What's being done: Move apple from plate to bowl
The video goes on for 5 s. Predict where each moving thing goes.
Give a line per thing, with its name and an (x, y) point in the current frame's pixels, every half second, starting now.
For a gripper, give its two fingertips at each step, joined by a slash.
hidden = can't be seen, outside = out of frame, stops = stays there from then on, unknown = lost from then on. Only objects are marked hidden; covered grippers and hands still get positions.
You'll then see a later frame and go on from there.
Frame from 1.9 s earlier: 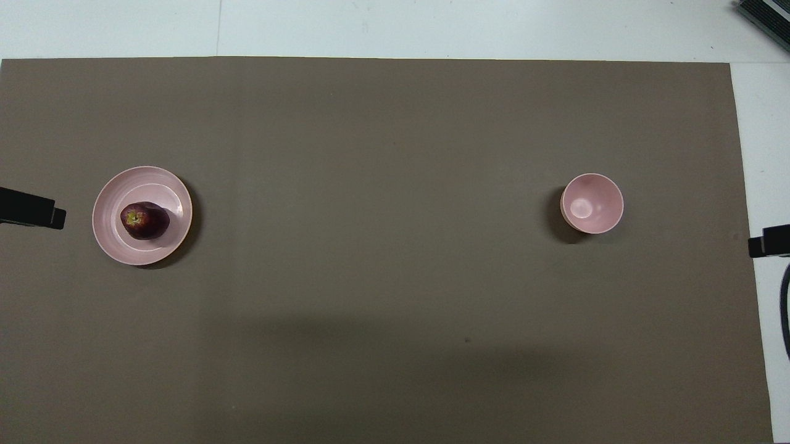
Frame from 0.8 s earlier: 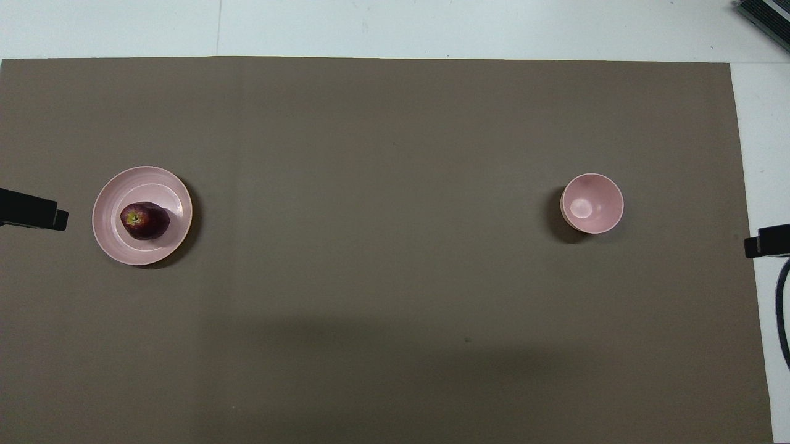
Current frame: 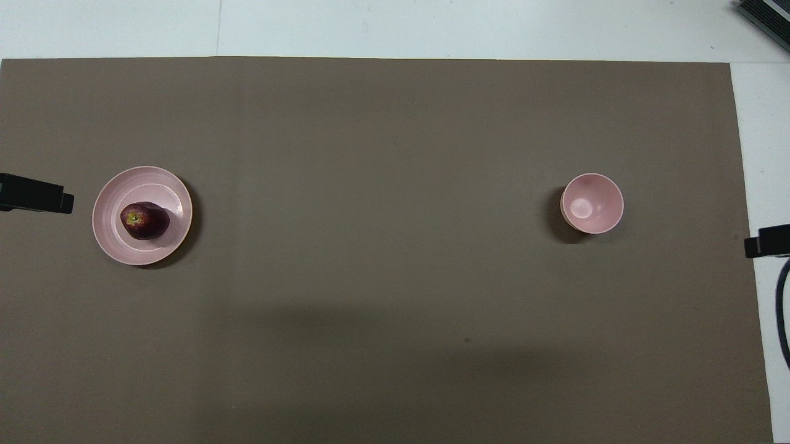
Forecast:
dark red apple: (144, 221) (144, 221) (144, 221) (144, 221) (144, 221) (144, 221) (144, 221) (146, 213) (157, 198) (229, 198) (299, 203)
robot's left gripper: (67, 202)/outside (87, 203)/(21, 198) (112, 204)/(53, 201) (132, 207)/(78, 205) (153, 212)/(104, 211) (164, 215)/(118, 215) (168, 217)/(126, 217) (162, 206)/(129, 205) (172, 192)/(138, 192) (247, 191)/(220, 196) (309, 194)/(286, 203)
robot's right gripper: outside/(772, 248) outside/(772, 248) outside/(772, 248) outside/(772, 248) outside/(772, 248) outside/(770, 248) outside/(770, 248) outside/(763, 248) (782, 244)/(706, 248) (673, 224)/(616, 222) (565, 205)/(529, 164)

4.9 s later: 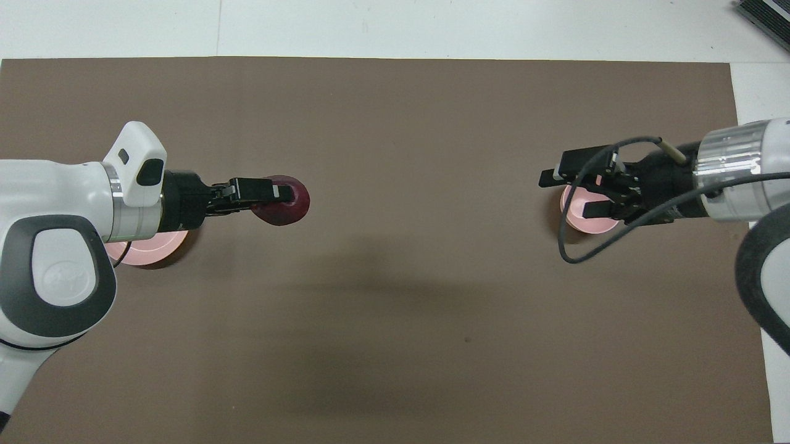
dark red apple: (280, 200) (352, 212) (374, 208) (394, 205) (394, 205) (395, 205) (396, 207) (401, 209) (445, 216) (553, 228) (618, 216)
robot's left gripper: (291, 191)/(267, 199) (364, 201)/(341, 210) (405, 197)/(378, 205) (405, 194)/(378, 203) (405, 194)/(379, 204) (406, 195)/(379, 204) (407, 197)/(380, 206) (407, 196)/(378, 206) (380, 179)/(342, 190) (332, 192)/(283, 194) (273, 194)/(219, 189)
robot's right gripper: (592, 208)/(551, 178) (491, 202)/(470, 143) (453, 203)/(445, 140) (444, 231)/(430, 167) (420, 241)/(404, 177) (410, 239)/(395, 176) (402, 232)/(390, 180) (402, 232)/(391, 183) (432, 235)/(418, 188) (567, 252)/(541, 210) (657, 223)/(618, 203)

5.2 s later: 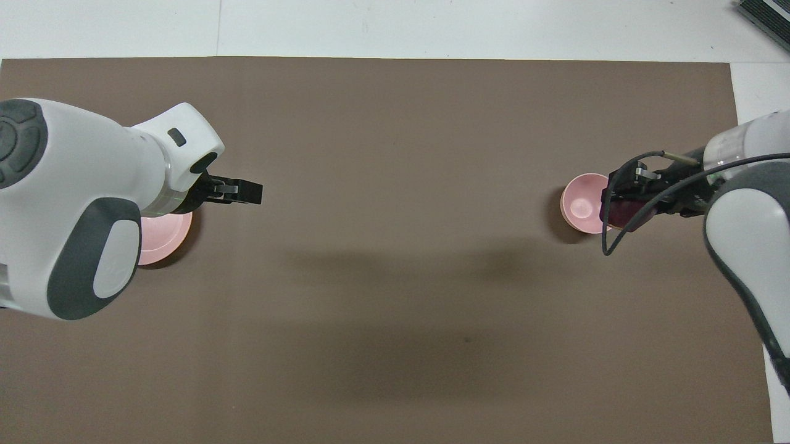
dark red apple: (630, 208) (603, 206) (601, 210) (600, 210) stops
robot's left gripper: (254, 194)/(200, 190) (214, 195)/(159, 196) (160, 165)/(100, 169) (69, 182)/outside (49, 211)/outside (30, 215)/outside stops
robot's right gripper: (655, 208)/(615, 195) (629, 204)/(593, 197) (626, 210)/(591, 205) (624, 211)/(591, 206) (619, 213)/(586, 208) (617, 209)/(584, 203) (610, 209)/(577, 203) (619, 203)/(577, 196) (654, 182)/(606, 174) (701, 191)/(638, 185) outside/(715, 223)

